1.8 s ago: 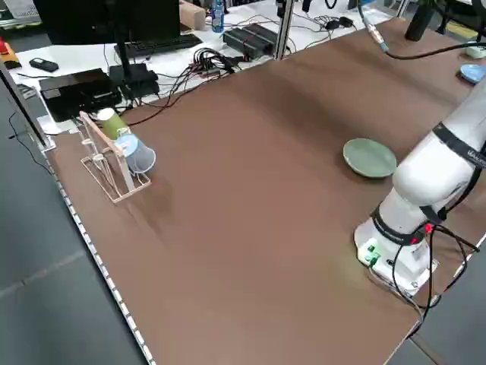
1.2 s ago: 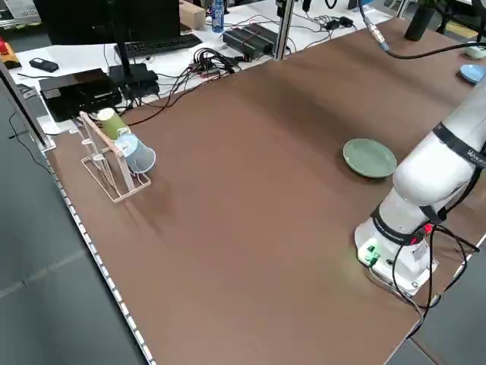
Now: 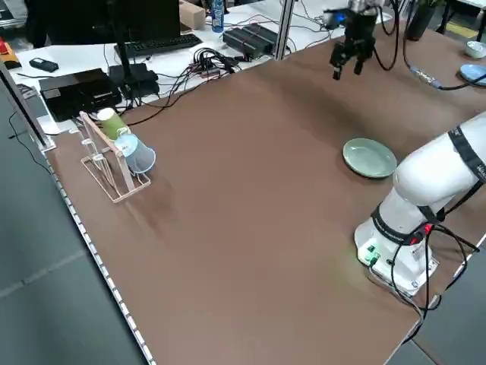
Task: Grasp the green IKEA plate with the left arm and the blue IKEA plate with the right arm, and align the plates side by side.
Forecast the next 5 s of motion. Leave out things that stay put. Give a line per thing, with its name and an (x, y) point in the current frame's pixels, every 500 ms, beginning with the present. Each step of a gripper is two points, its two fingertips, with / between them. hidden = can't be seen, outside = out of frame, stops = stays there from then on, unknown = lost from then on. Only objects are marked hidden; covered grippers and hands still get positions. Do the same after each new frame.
green plate: (370, 158) (370, 158) (370, 158) (370, 158) (370, 158) (370, 158) (368, 154) (366, 148) (364, 141) (361, 134) (359, 127)
robot's left gripper: (356, 73)/(337, 79) (372, 101)/(355, 105) (378, 121)/(363, 127) (377, 134)/(363, 140) (375, 142)/(361, 148) (371, 143)/(357, 149) (368, 141)/(354, 148) (360, 135)/(347, 143) (358, 126)/(345, 135) (356, 120)/(344, 129) (354, 117)/(342, 126)
robot's right gripper: outside outside outside/(484, 24) (484, 50)/(476, 46) (479, 71)/(472, 66) (475, 78)/(469, 72) (466, 81)/(461, 74) (460, 82)/(457, 74) (451, 80)/(448, 72) (446, 79)/(442, 71) (439, 79)/(436, 70)

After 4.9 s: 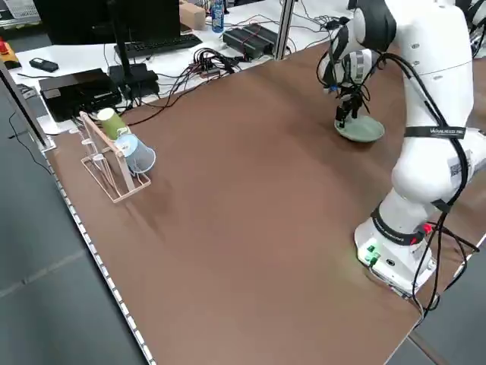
green plate: (359, 128) (360, 125) (357, 120) (357, 115) (362, 110) (368, 105) (373, 102) stops
robot's left gripper: (354, 117)/(342, 126) (354, 113)/(343, 121) (356, 109)/(345, 118) (362, 107)/(352, 117) (368, 102)/(358, 111) (375, 97)/(365, 107) (384, 91)/(373, 102) (381, 81)/(369, 93) (381, 84)/(369, 94) (385, 82)/(373, 89) (373, 50)/(363, 56)
robot's right gripper: (440, 79)/(437, 70) (432, 80)/(430, 70) (428, 81)/(426, 70) (420, 82)/(418, 71) (411, 83)/(409, 72) (403, 83)/(401, 70) (394, 84)/(393, 71) (386, 86)/(385, 72) (379, 87)/(378, 72) stops

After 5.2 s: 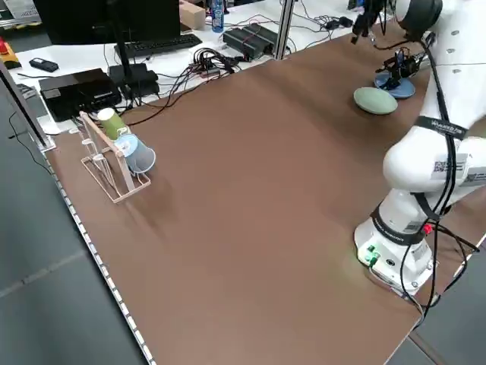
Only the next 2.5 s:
robot's left gripper: (364, 37)/(354, 43) (342, 7)/(330, 13) outside/(304, 4) outside outside outside
robot's right gripper: (378, 88)/(377, 73) (379, 79)/(375, 66) (378, 57)/(373, 48) (375, 34)/(375, 32) (395, 22)/(396, 22) outside

